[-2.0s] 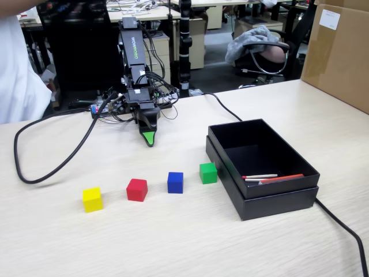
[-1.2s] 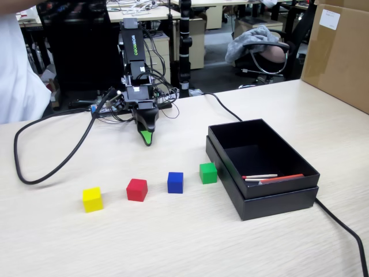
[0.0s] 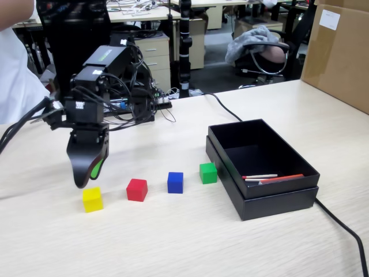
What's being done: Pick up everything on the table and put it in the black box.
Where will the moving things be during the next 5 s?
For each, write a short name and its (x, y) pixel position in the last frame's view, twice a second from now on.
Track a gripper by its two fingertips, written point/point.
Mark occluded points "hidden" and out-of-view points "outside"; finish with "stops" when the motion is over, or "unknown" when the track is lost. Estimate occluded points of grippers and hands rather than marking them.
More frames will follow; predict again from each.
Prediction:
yellow cube: (93, 200) (93, 200) (148, 155) (202, 110) (244, 126) (250, 159) stops
red cube: (137, 190) (137, 190) (137, 190) (137, 190) (137, 190) (137, 190) (137, 190) (137, 190) (137, 190) (138, 186) (157, 163)
black gripper with green pad: (93, 178)/(80, 186) (92, 195)/(80, 212) (144, 155)/(142, 165) (195, 115)/(204, 118) (240, 132)/(251, 135) (230, 146)/(251, 154) (202, 110)/(211, 99) (138, 151)/(125, 163) (137, 179)/(125, 195) (140, 187)/(139, 197) (157, 166)/(159, 173)

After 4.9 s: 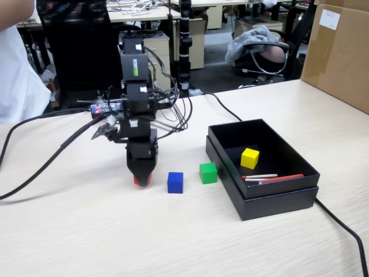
red cube: (142, 175) (215, 115) (231, 144) (231, 152) (232, 155) stops
blue cube: (175, 182) (175, 182) (175, 182) (175, 182) (175, 182) (175, 182) (175, 182) (175, 183) (176, 172) (213, 125) (243, 132)
black gripper with green pad: (143, 178)/(142, 186) (213, 119)/(224, 122) (229, 147)/(239, 151) (222, 127)/(238, 127) (183, 118)/(189, 117) (164, 154)/(164, 165) (168, 177)/(168, 193) (174, 184)/(174, 197) (175, 175)/(175, 185) (209, 129)/(217, 134) (239, 135)/(251, 138)

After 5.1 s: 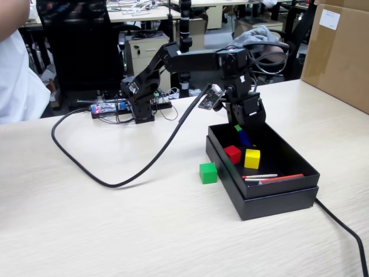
blue cube: (248, 137) (255, 147) stops
green cube: (208, 173) (208, 173) (208, 173) (208, 173) (207, 172) (206, 166) (209, 138) (234, 114) (235, 128) (235, 142) (235, 145)
black gripper with green pad: (244, 139)/(257, 142) (246, 144)/(269, 147) (216, 147)/(231, 154) (194, 151)/(201, 161) (199, 163)/(205, 172) (203, 168)/(207, 176) (205, 141)/(211, 146) (227, 113)/(238, 116) (220, 106)/(232, 103) (213, 99)/(226, 91) (187, 117)/(195, 107)

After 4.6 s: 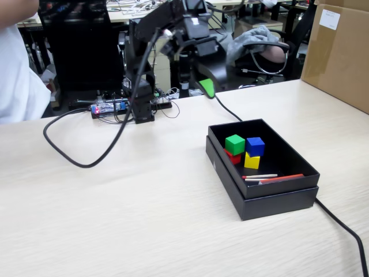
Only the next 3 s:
black gripper with green pad: (212, 98)/(224, 88) (181, 122)/(188, 112) (156, 142)/(159, 130) (157, 144)/(160, 127) stops

